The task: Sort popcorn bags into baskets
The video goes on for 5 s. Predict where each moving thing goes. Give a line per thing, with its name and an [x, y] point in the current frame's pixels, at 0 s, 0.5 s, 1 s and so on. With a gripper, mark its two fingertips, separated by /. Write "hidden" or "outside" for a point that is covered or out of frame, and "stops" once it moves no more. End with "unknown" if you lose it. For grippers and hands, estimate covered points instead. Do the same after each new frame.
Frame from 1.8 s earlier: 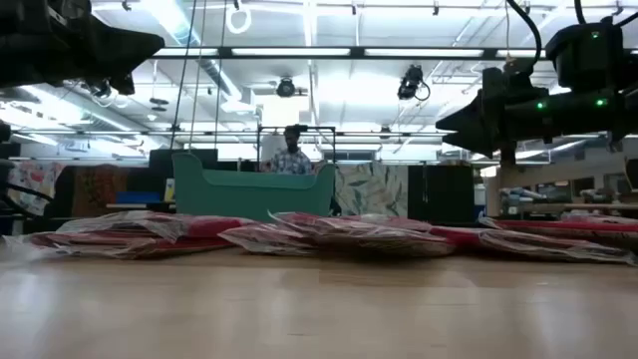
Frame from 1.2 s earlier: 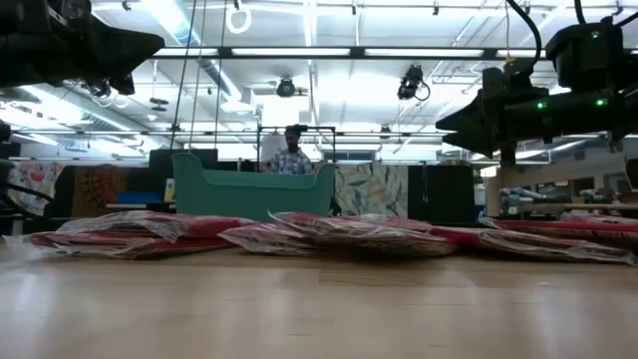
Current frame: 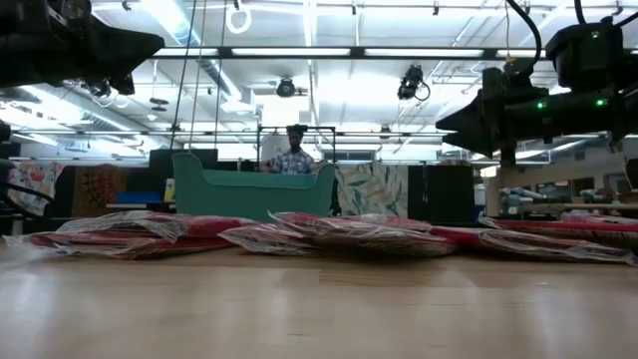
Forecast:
robot's left gripper: [162, 42]/[161, 41] [162, 42]/[161, 41] [162, 42]/[161, 41] [162, 42]/[161, 41] [160, 33]/[159, 32] [159, 1]/outside [185, 6]/[184, 5] [194, 16]/[188, 1] [195, 18]/outside [196, 22]/[190, 6] [196, 22]/[190, 6]
robot's right gripper: [434, 126]/[441, 139] [434, 126]/[441, 139] [434, 126]/[441, 139] [434, 126]/[441, 139] [423, 70]/[425, 85] [396, 41]/[394, 59] [411, 60]/[415, 74] [431, 82]/[433, 101] [494, 143]/[497, 151] [605, 201]/[601, 184] [608, 230]/[606, 198]

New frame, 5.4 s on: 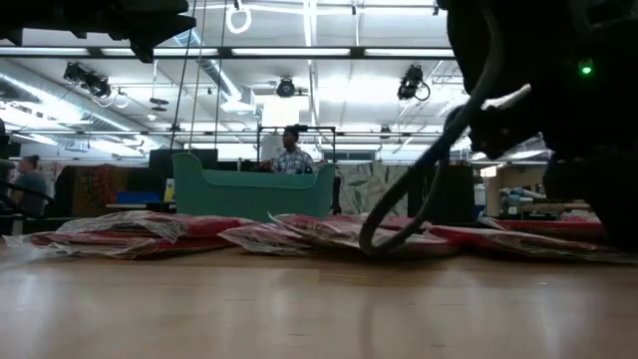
red popcorn bag: [570, 232] [578, 235] [480, 190] [383, 146] [284, 125] [261, 131] [261, 180] hidden hidden hidden hidden
robot's left gripper: [196, 22]/[190, 7] [196, 22]/[190, 7] [194, 18]/outside [179, 12]/outside outside outside outside outside [169, 7]/outside [169, 71]/[155, 53] [143, 141]/[122, 124]
robot's right gripper: outside/[636, 216] outside [569, 184]/[568, 181] [390, 135]/[390, 134] [290, 125]/[291, 124] [272, 126]/[272, 125] [268, 170]/[268, 166] [260, 133]/[263, 119] [252, 132]/[250, 122] [255, 180]/[245, 160] [247, 206]/[234, 178]

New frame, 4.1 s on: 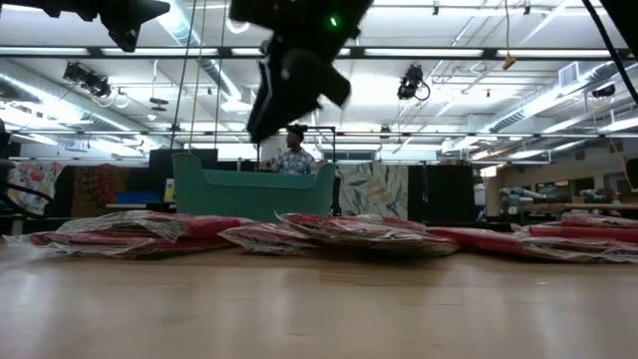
red popcorn bag: [164, 225] [164, 225] [164, 225] [164, 225] [184, 221] [204, 216] [226, 196] [247, 170] [262, 152] [265, 136] [264, 120]
red popcorn bag: [370, 234] [370, 234] [370, 234] [370, 234] [384, 236] [399, 237] [405, 237] stops
robot's left gripper: [170, 9]/outside [158, 87]/[139, 68] [145, 153]/[127, 138] [155, 222]/[144, 216] [195, 236]/[185, 232] [204, 230]/[194, 226] [205, 200]/[192, 190] [220, 113]/[199, 109] [223, 108]/[197, 107] [217, 111]/[208, 108] [240, 97]/[240, 95]
robot's right gripper: [256, 145]/[252, 134] [256, 188]/[244, 166] [244, 205]/[232, 177] [254, 215]/[240, 189] [265, 224]/[248, 198] [239, 201]/[229, 183] [244, 196]/[243, 195] [273, 133]/[273, 133] [273, 118]/[273, 118] [245, 86]/[246, 87] [278, 39]/[281, 44]

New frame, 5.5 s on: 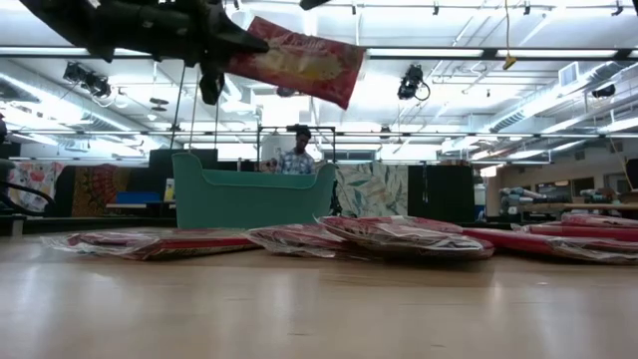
red popcorn bag: [292, 62] [278, 111] [263, 156] [255, 170] hidden hidden hidden hidden hidden hidden hidden
robot's left gripper: [270, 52]/[270, 47] [259, 102]/[261, 98] [250, 148]/[252, 145] [246, 158]/[254, 150] [248, 139]/[260, 128] [265, 62]/[252, 42] [222, 109]/[196, 89] [186, 162]/[167, 148] [219, 151]/[206, 136] [269, 167]/[262, 152] [323, 197]/[321, 188]
robot's right gripper: [305, 9]/[309, 2] [315, 30]/[320, 21] [313, 31]/[317, 23] [310, 31]/[315, 24] [309, 31]/[313, 25] [311, 54]/[313, 55] [343, 78]/[345, 80] [340, 109]/[338, 111] [476, 187]/[446, 171] [511, 248]/[478, 225] [502, 261]/[472, 236]

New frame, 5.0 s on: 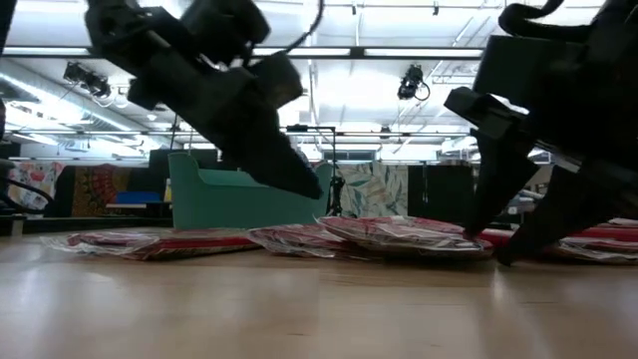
red popcorn bag: [405, 237] [395, 238] [384, 223] [358, 163] [332, 134] [311, 142] [286, 135] [276, 121] [272, 98] [268, 107] [268, 149]
robot's left gripper: [323, 197]/[321, 188] [343, 239]/[342, 237] [327, 234]/[320, 233] [276, 79]/[268, 70] [236, 81]/[223, 73] [244, 113]/[221, 122] [237, 121]/[221, 126] [228, 118]/[225, 119] [231, 64]/[230, 66] [244, 99]/[244, 99] [250, 151]/[251, 152]
robot's right gripper: [502, 261]/[472, 236] [459, 255]/[436, 229] [426, 233]/[422, 228] [383, 152]/[379, 149] [318, 105]/[317, 103] [303, 120]/[303, 119] [267, 96]/[268, 98] [270, 79]/[274, 88] [337, 19]/[342, 29] [358, 27]/[362, 34] [364, 19]/[368, 27]

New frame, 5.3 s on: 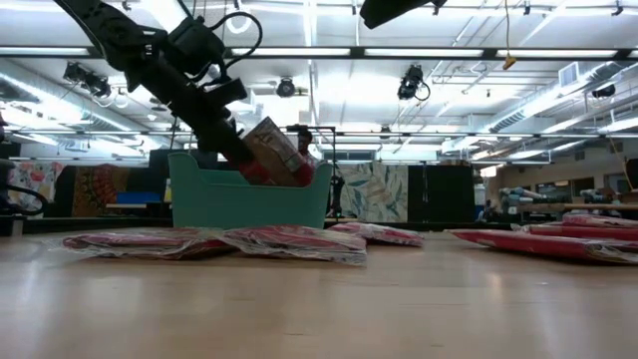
red popcorn bag: [271, 160] [259, 175] [247, 186] hidden hidden hidden hidden hidden hidden hidden hidden
robot's left gripper: [252, 158]/[252, 160] [249, 160]/[250, 166] [220, 153]/[225, 165] [236, 131]/[242, 142] [255, 127]/[243, 121] [253, 136]/[238, 128] [270, 145]/[255, 138] stops
robot's right gripper: [364, 19]/[368, 26] [363, 18]/[367, 26] [363, 19]/[367, 26] [362, 22]/[366, 30] [372, 74]/[375, 78] [389, 129]/[391, 132] [448, 170]/[449, 168] [544, 183]/[546, 173] [568, 223]/[573, 208] [579, 237]/[582, 223] [574, 218]/[574, 218]

